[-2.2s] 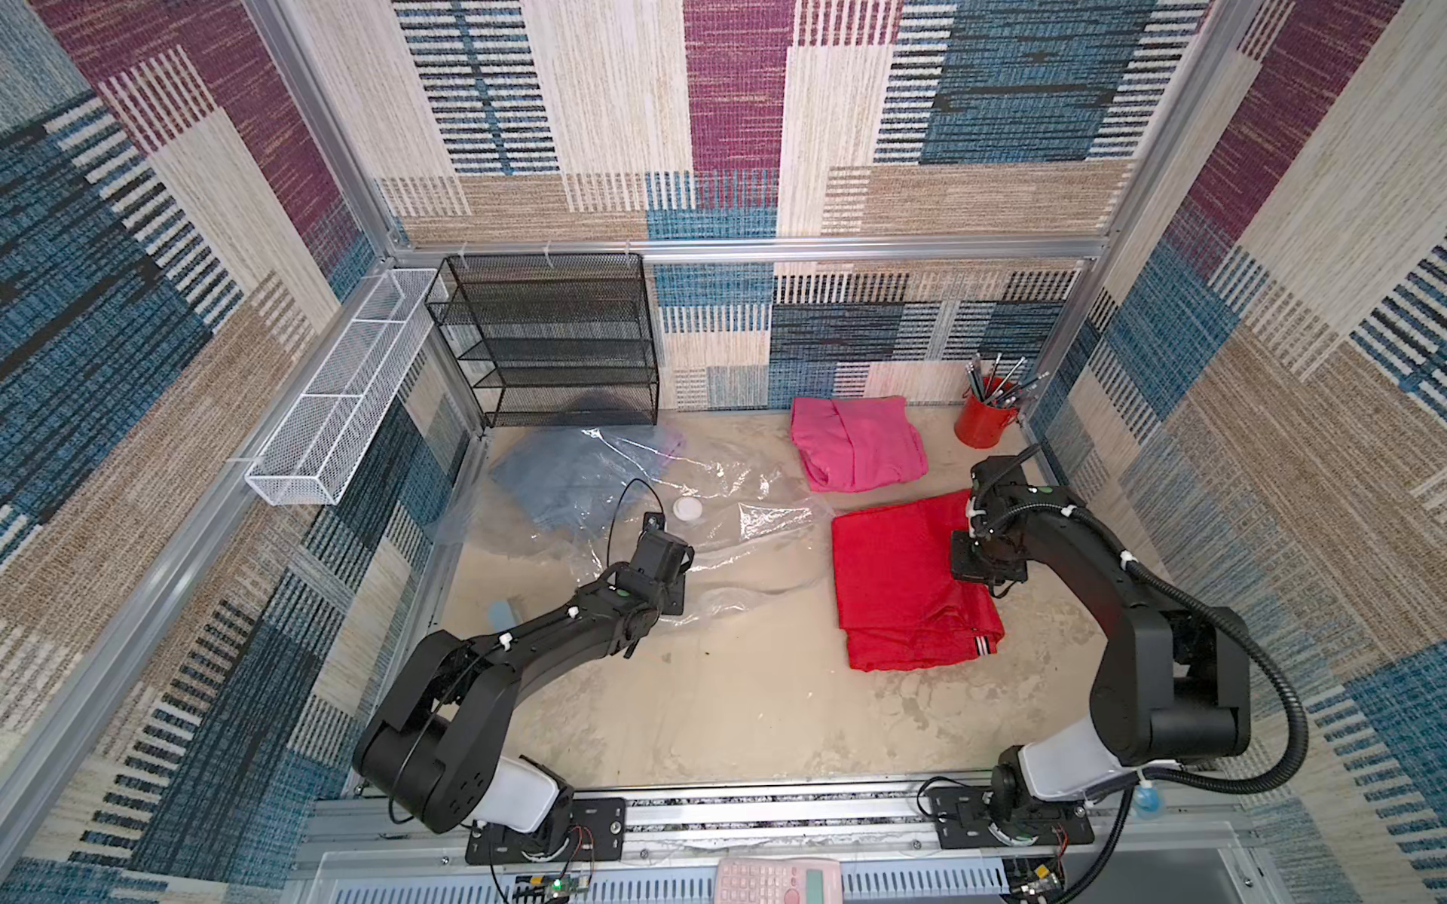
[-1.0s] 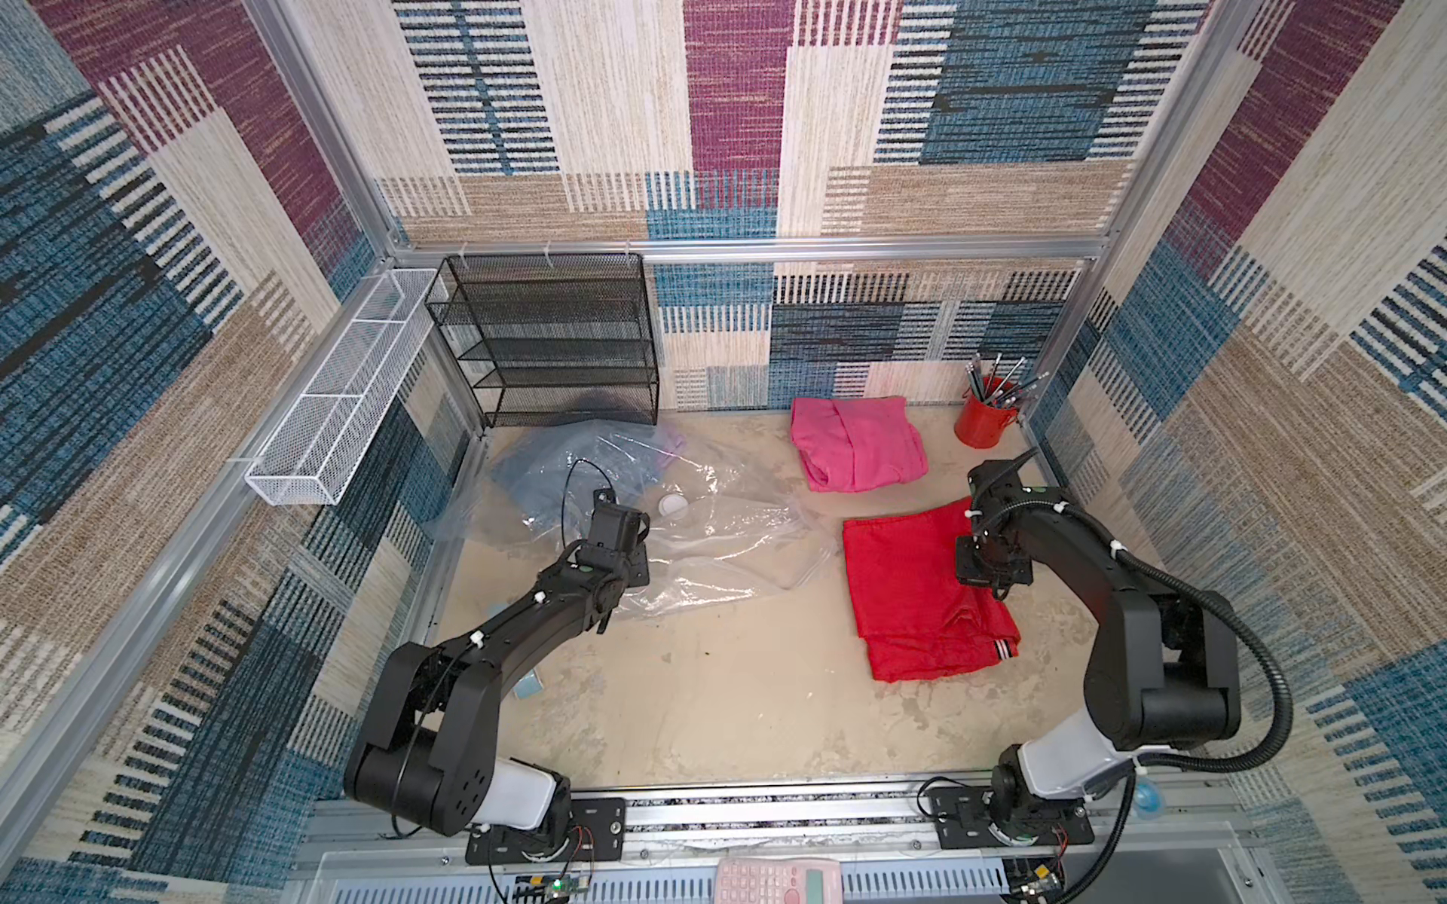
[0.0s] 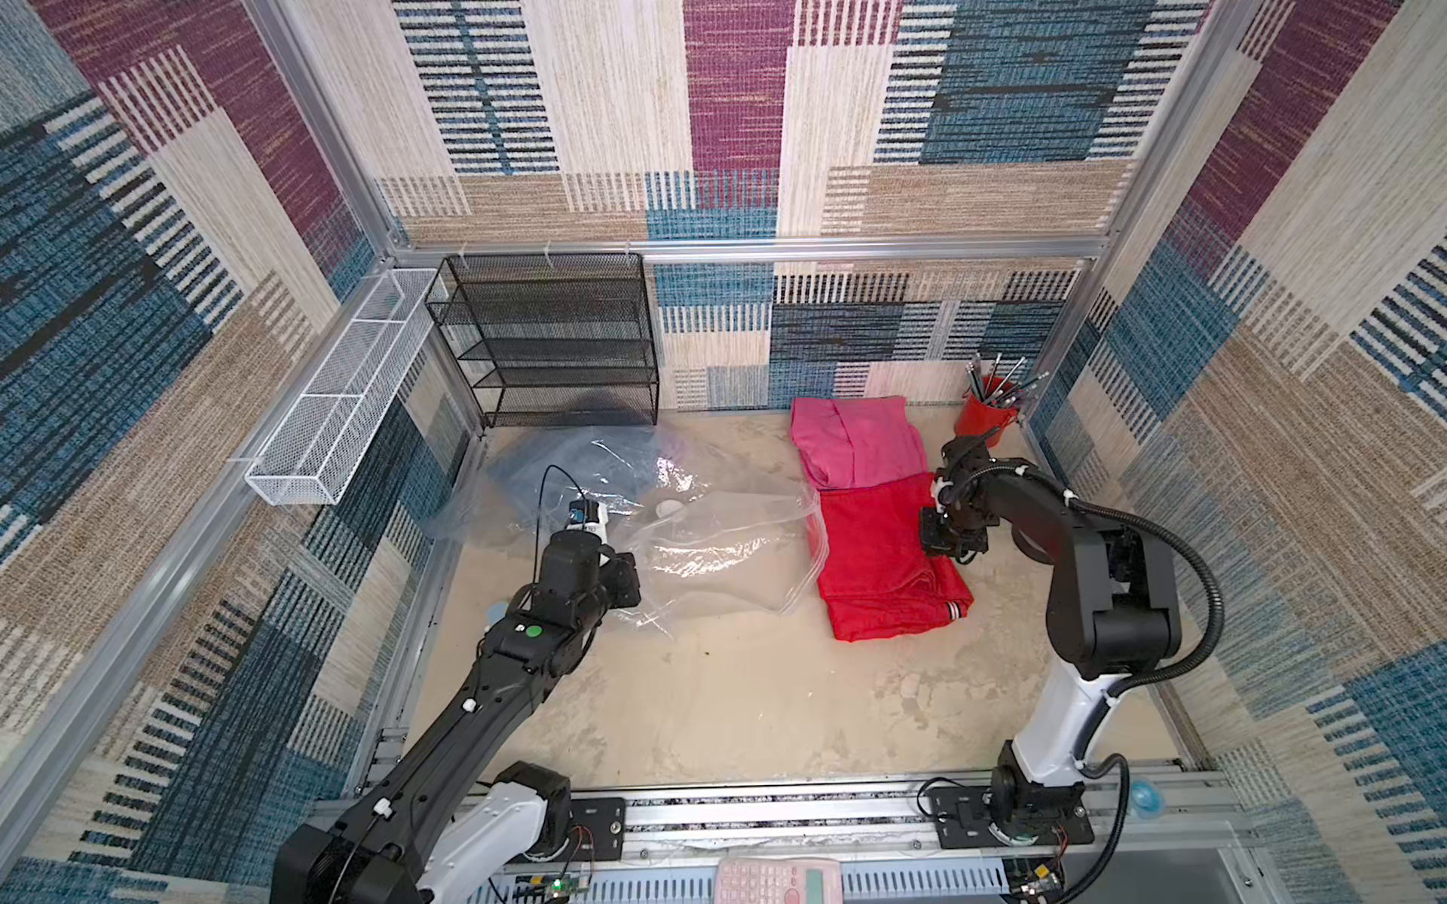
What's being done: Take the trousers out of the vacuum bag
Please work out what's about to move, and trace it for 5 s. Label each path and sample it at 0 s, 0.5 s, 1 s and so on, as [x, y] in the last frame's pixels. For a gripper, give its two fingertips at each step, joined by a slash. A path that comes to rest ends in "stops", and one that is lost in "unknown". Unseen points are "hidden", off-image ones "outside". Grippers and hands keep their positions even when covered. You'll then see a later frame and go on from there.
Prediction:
robot's left gripper: [624, 558]/[626, 558] [625, 562]/[626, 562] [625, 564]/[627, 563] [626, 562]/[628, 562] [639, 570]/[641, 570] [646, 580]/[648, 580] [641, 596]/[643, 596] [636, 593]/[682, 597] [692, 586]/[746, 614] [677, 594]/[726, 626] [679, 605]/[681, 605]
robot's right gripper: [928, 552]/[933, 553] [928, 550]/[933, 551] [922, 517]/[958, 524] [916, 459]/[964, 470] [863, 511]/[887, 508] [779, 590]/[795, 589] [732, 583]/[750, 588] [767, 595]/[787, 602] [797, 609]/[816, 620] [795, 608]/[813, 619] [785, 601]/[803, 610]

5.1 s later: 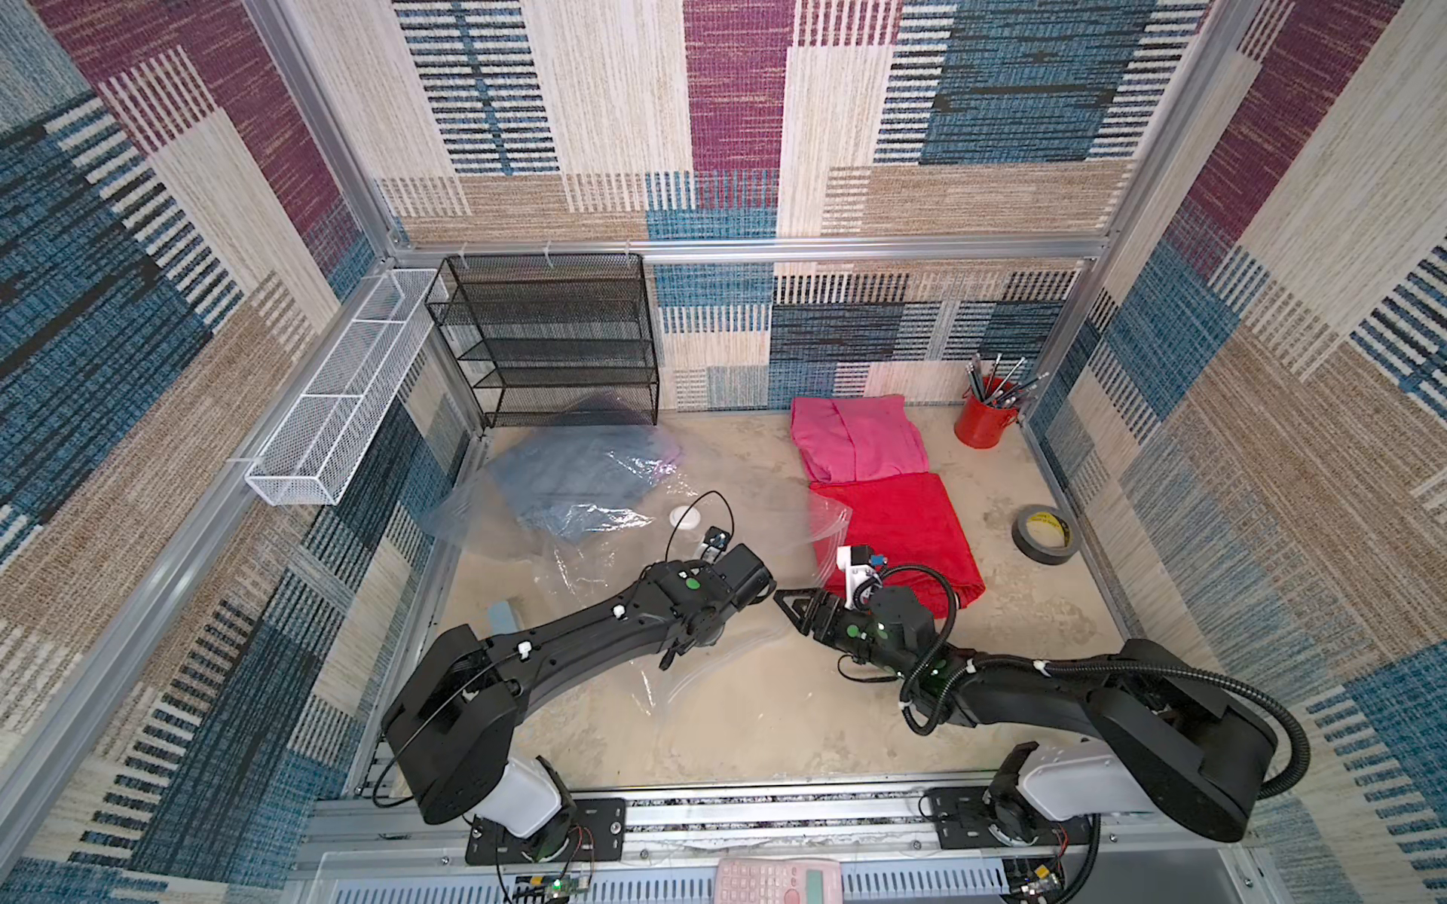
blue denim trousers: [579, 479] [576, 479] [576, 481] [576, 481] [576, 481] [576, 481] [576, 481] [577, 482] [582, 485] [599, 493] [620, 508]
purple trousers: [601, 459] [601, 459] [601, 459] [601, 459] [601, 459] [601, 459] [601, 459] [601, 459] [603, 461] [612, 476] [631, 492]
robot's left gripper: [680, 601]/[683, 602] [670, 579]/[672, 579] [658, 576]/[660, 576] [663, 567]/[665, 567] [672, 565]/[673, 565] [680, 565]/[681, 565] [686, 568]/[687, 568] [686, 572]/[687, 572] [680, 574]/[682, 574] [670, 578]/[671, 578] [664, 577]/[665, 577]
robot's right gripper: [775, 597]/[793, 605] [712, 595]/[728, 599] [665, 588]/[684, 592] [634, 565]/[654, 570] [614, 542]/[635, 548] [598, 515]/[617, 524] [604, 499]/[622, 512] [599, 492]/[615, 504] [614, 502]/[616, 503] [639, 516]/[641, 517] [669, 539]/[670, 540]

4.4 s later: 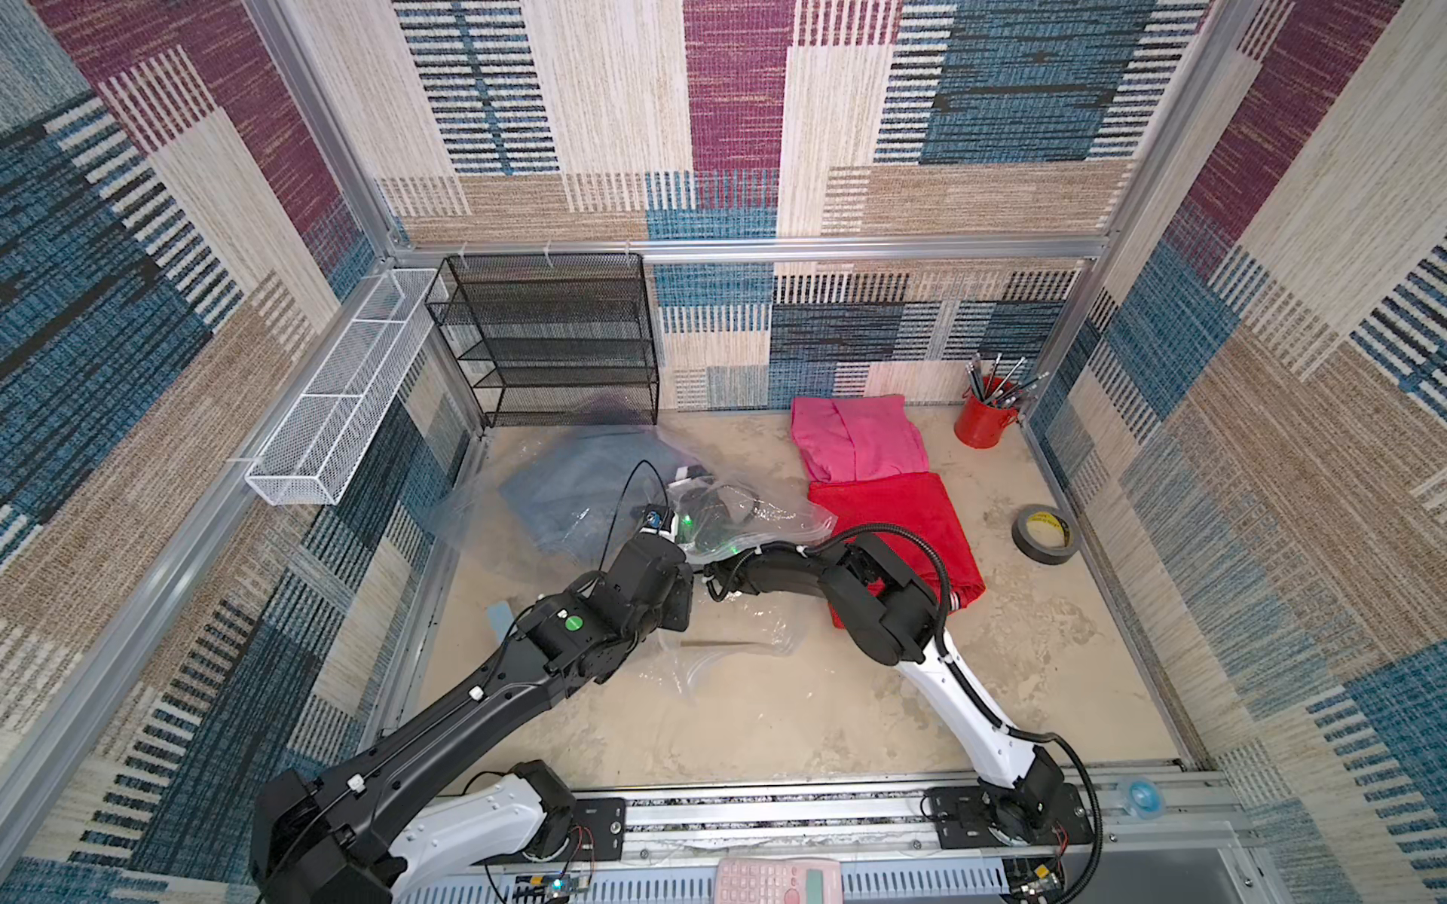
clear vacuum bag: [638, 542] [646, 546] [651, 548] [657, 550] [664, 553] [668, 555] [670, 555] [672, 553] [674, 553] [674, 560] [672, 568]
blue denim trousers: [595, 490] [616, 505] [631, 515] [644, 524] [661, 532] [664, 533] [668, 539] [684, 551] [699, 561] [695, 561] [686, 557]
purple trousers: [608, 472] [628, 488] [641, 499] [653, 507] [668, 515] [672, 516] [673, 520] [678, 526] stops
robot's left gripper: [672, 577]/[674, 577] [665, 575]/[667, 575] [658, 579]/[660, 579] [657, 581]/[658, 581] [661, 592]/[663, 592] [680, 596]/[681, 596] [690, 586]/[692, 586] [691, 582]/[692, 582] [687, 585]/[688, 585] [709, 612]/[710, 612] [705, 627]/[707, 627]
robot's right gripper: [634, 511]/[635, 512] [665, 538]/[667, 540] [682, 555]/[684, 556] [688, 545]/[690, 546] [708, 555]/[710, 555] [717, 580]/[719, 580] [714, 587]/[716, 588] [731, 584]/[733, 584] [752, 574]/[754, 575] [750, 593]/[762, 597] [743, 597]/[755, 602]

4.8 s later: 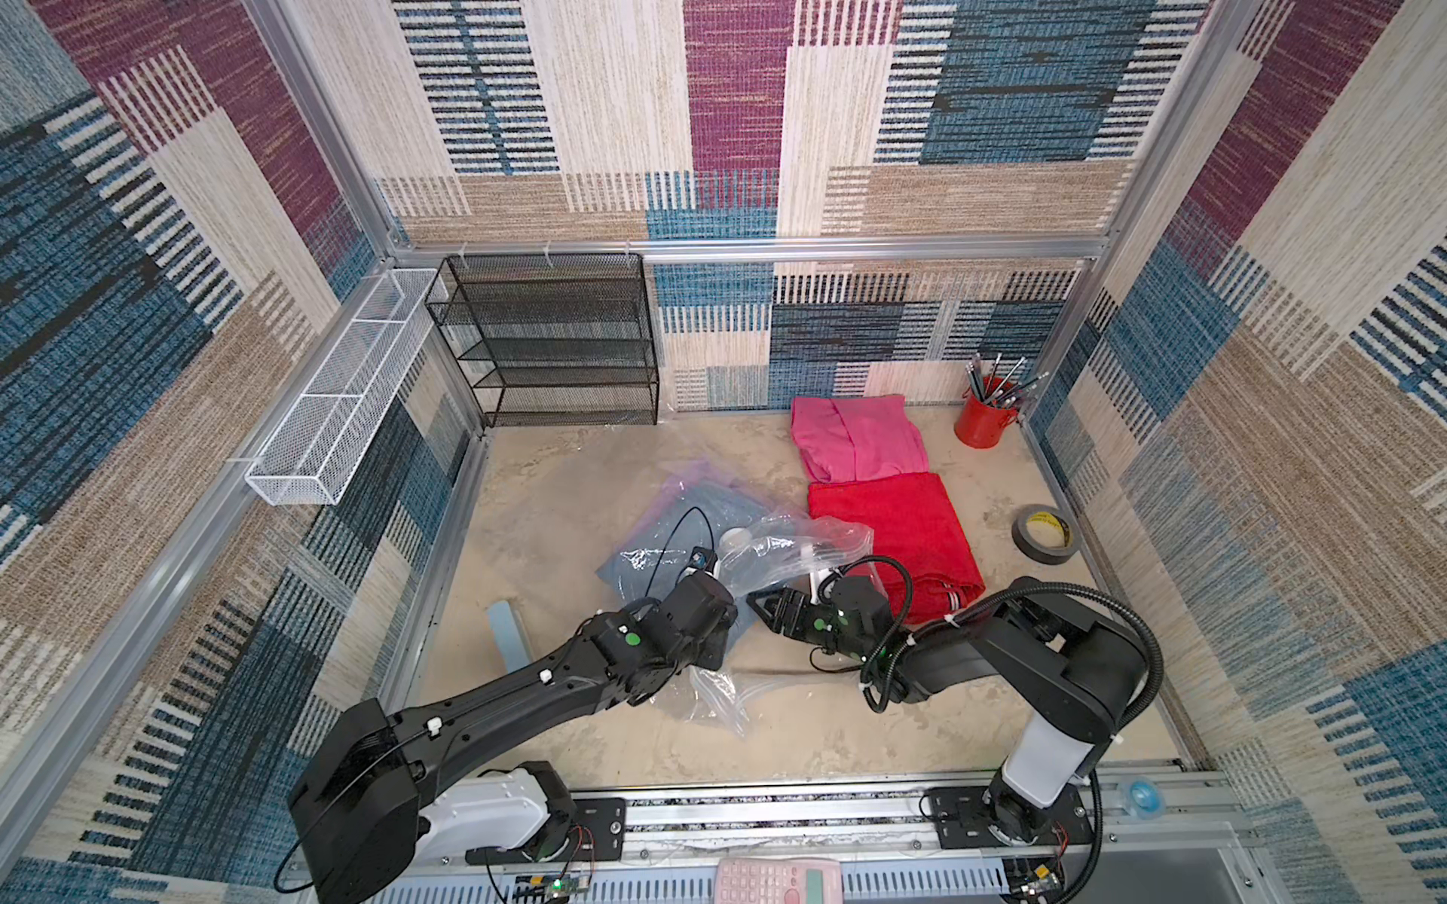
blue denim trousers: [690, 558] [682, 556] [674, 554] [691, 551] [694, 547] [726, 563] [748, 570] [681, 540] [702, 546] [724, 552] [714, 548]
purple trousers: [687, 531] [683, 530] [678, 529] [690, 525] [692, 522] [710, 531] [723, 533] [672, 520] [685, 521] stops
robot's left gripper: [708, 623]/[709, 623] [699, 631]/[700, 631] [687, 627]/[688, 627] [689, 610]/[691, 610] [684, 601]/[686, 601] [685, 589]/[686, 589] [688, 586]/[689, 586] [674, 605]/[675, 606] [665, 601]/[666, 601] [672, 587]/[673, 587] [669, 581]/[670, 581]
robot's right gripper: [750, 599]/[767, 604] [724, 586]/[736, 592] [717, 577]/[719, 579] [741, 568]/[744, 570] [727, 563]/[731, 565] [750, 585]/[753, 587] [763, 570]/[766, 572] [708, 548]/[711, 550] [730, 563]/[733, 565] [765, 553]/[769, 555] [726, 539]/[729, 541]

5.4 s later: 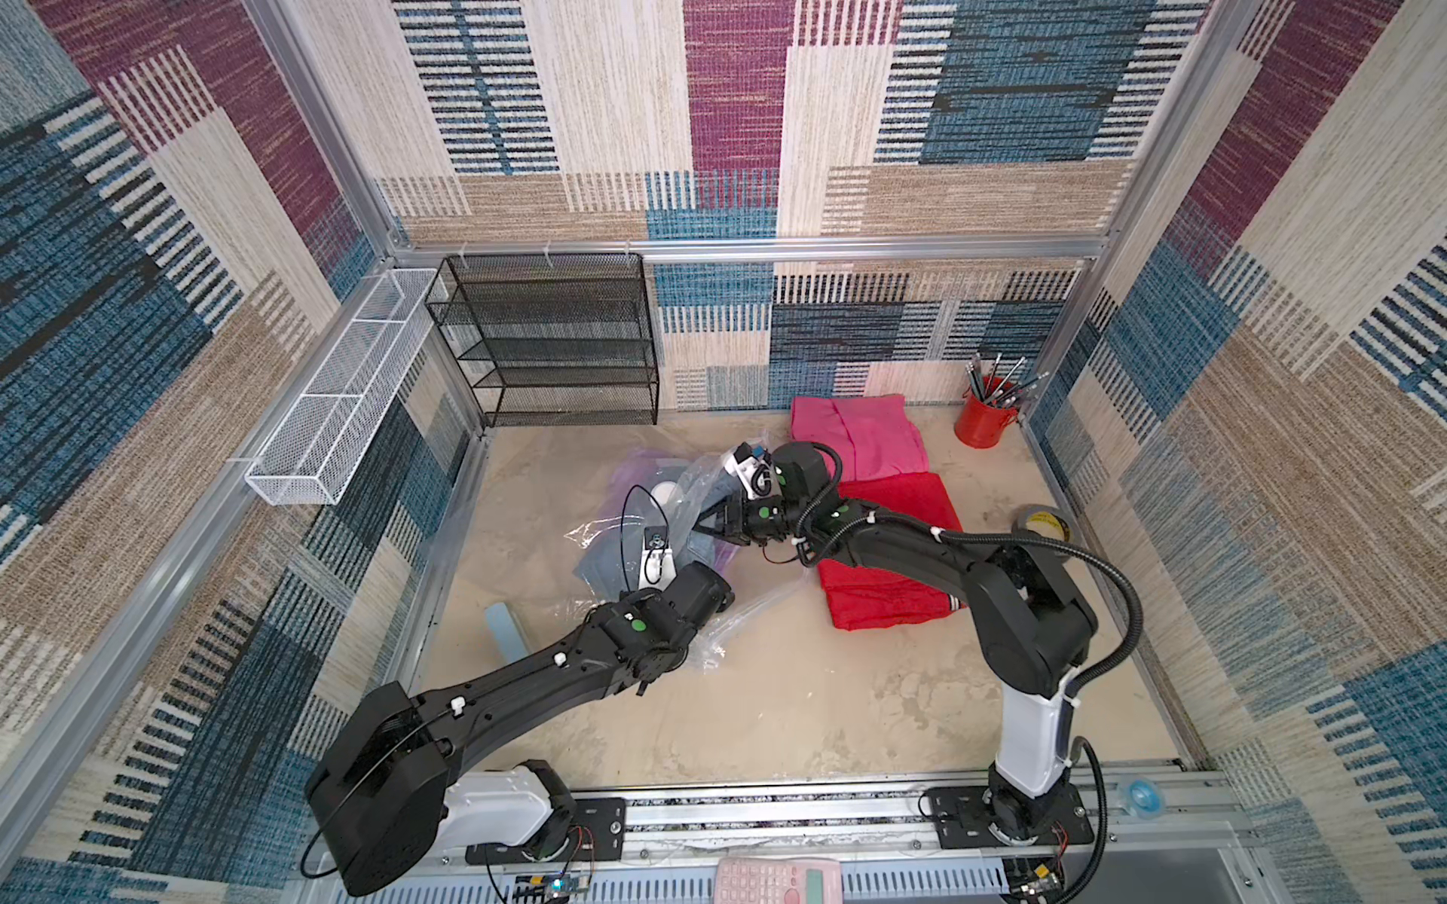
blue denim trousers: [669, 531] [658, 529] [697, 531] [727, 537] [751, 556] [768, 559] [784, 551] [794, 527] [817, 470] [877, 393] [826, 377]
purple trousers: [658, 518] [635, 520] [645, 520] [652, 522] [668, 522] [685, 519] [697, 514] [700, 510] [697, 510] [698, 518] [681, 541]
robot's left gripper: [657, 587]/[659, 587] [653, 578]/[655, 578] [653, 571]/[654, 571] [650, 578]/[652, 578] [642, 580]/[643, 580] [644, 575]/[645, 575] [638, 567]/[639, 567] [638, 559]/[639, 559] [631, 562]/[632, 562] [624, 573]/[625, 573] [597, 604]/[598, 603]
robot's right gripper: [691, 523]/[694, 525] [687, 532]/[691, 532] [709, 521]/[713, 522] [733, 511]/[737, 512] [778, 534]/[781, 535] [803, 528]/[806, 529] [840, 519]/[843, 520] [846, 477]/[849, 478] [866, 414]/[869, 414] [913, 341]/[917, 343] [846, 361]/[850, 363]

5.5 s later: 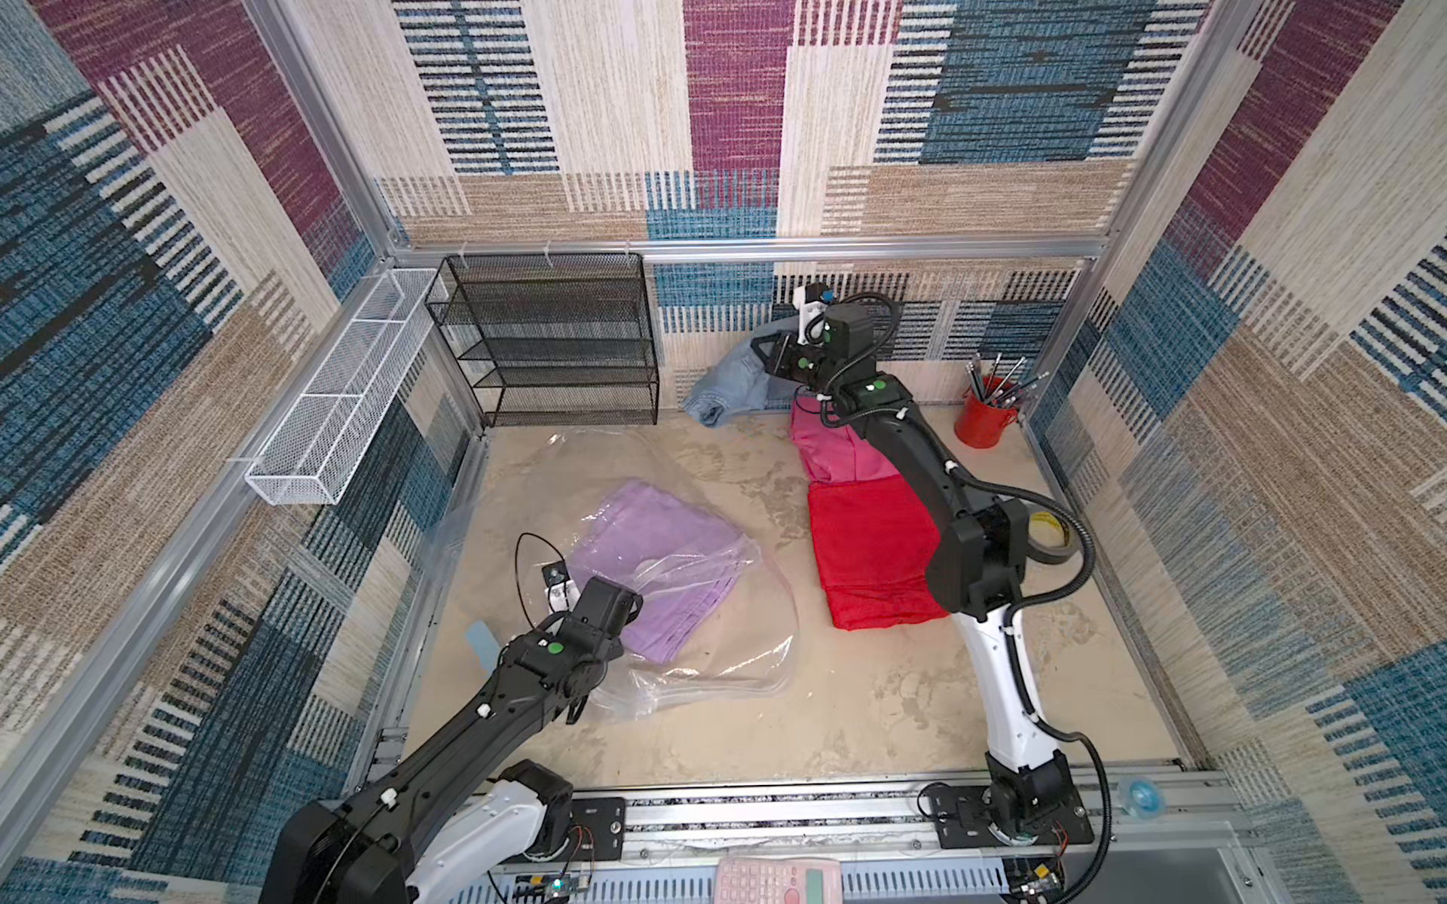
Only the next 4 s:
blue denim trousers: [748, 377] [708, 427] [714, 441] [721, 442] stops
robot's left gripper: [578, 633]/[580, 632] [576, 635]/[578, 634] [577, 630]/[578, 630] [583, 626]/[585, 625] [597, 620]/[599, 619] [607, 608]/[608, 607] [611, 600]/[613, 600] [630, 600]/[632, 599] [637, 583]/[638, 583]
robot's right gripper: [753, 340]/[758, 342] [720, 412]/[725, 413] [730, 456]/[735, 457] [718, 425]/[754, 435] [767, 459]/[798, 466] [767, 579]/[788, 583] [722, 615]/[746, 624] [679, 609]/[703, 616] [692, 614]/[719, 622]

